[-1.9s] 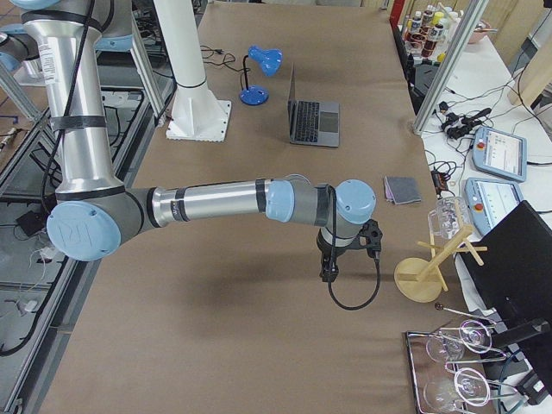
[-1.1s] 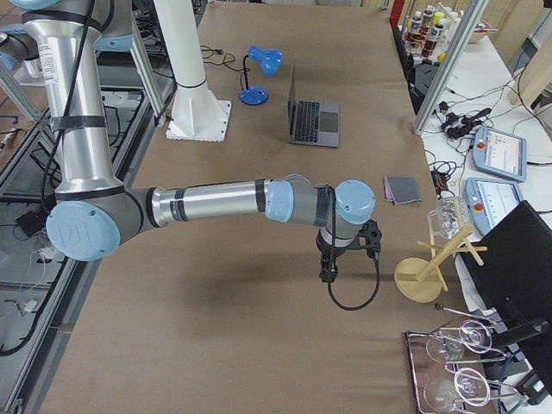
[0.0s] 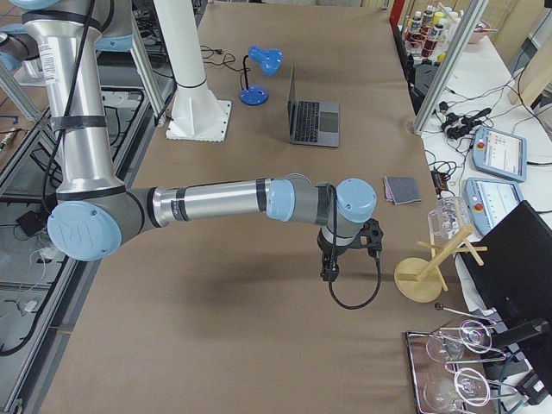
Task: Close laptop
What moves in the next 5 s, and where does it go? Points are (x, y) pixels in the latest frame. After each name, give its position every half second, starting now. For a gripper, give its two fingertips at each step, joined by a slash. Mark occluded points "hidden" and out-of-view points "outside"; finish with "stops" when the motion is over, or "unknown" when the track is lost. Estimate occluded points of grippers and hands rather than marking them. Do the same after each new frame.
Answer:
robot's left gripper: outside outside/(324, 5) (335, 4)/(333, 13) (330, 33)/(331, 36) (314, 49)/(314, 49) (296, 60)/(296, 60) (285, 66)/(285, 66) (281, 67)/(281, 67) (277, 71)/(277, 71) (276, 75)/(276, 75) (279, 77)/(279, 77)
robot's right gripper: (323, 243)/(324, 274) (335, 230)/(337, 260) (352, 195)/(356, 221) (345, 168)/(346, 188) (317, 149)/(318, 154) (288, 135)/(288, 135) (274, 121)/(274, 121) (268, 114)/(268, 114) (270, 111)/(270, 111) (276, 108)/(276, 108) (282, 108)/(282, 108)

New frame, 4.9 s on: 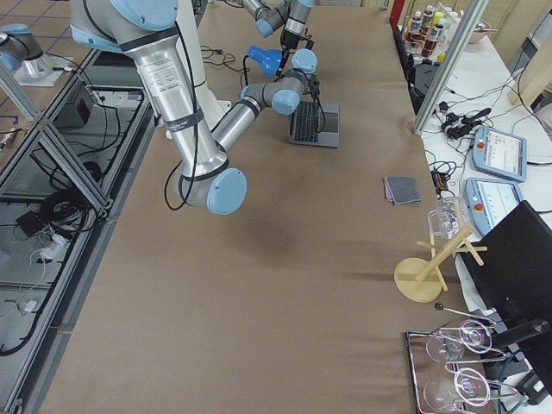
robot's left gripper: (277, 76)/(277, 76) (289, 77)/(289, 77) (308, 73)/(308, 73) (314, 79)/(314, 79) (322, 86)/(322, 86) (333, 99)/(333, 99) (333, 102)/(333, 102) (333, 101)/(333, 101) (343, 81)/(343, 82) (349, 37)/(351, 39) (341, 9)/(340, 13)
robot's right gripper: (280, 108)/(280, 108) (286, 107)/(286, 107) (295, 107)/(295, 107) (312, 112)/(312, 112) (325, 120)/(325, 120) (330, 121)/(330, 121) (336, 126)/(336, 126) (337, 126)/(337, 126) (342, 115)/(342, 116) (352, 121)/(352, 136) (347, 154)/(352, 173)

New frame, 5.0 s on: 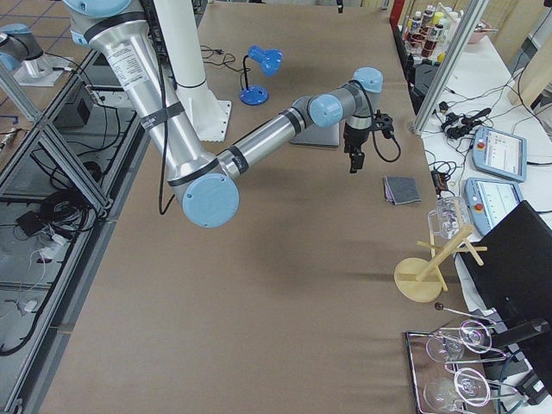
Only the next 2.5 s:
robot's left gripper: (341, 9)/(340, 13) outside/(321, 5) outside stops
robot's right gripper: (347, 154)/(352, 173) (332, 200)/(343, 223) (307, 241)/(314, 269) (300, 251)/(305, 281) stops

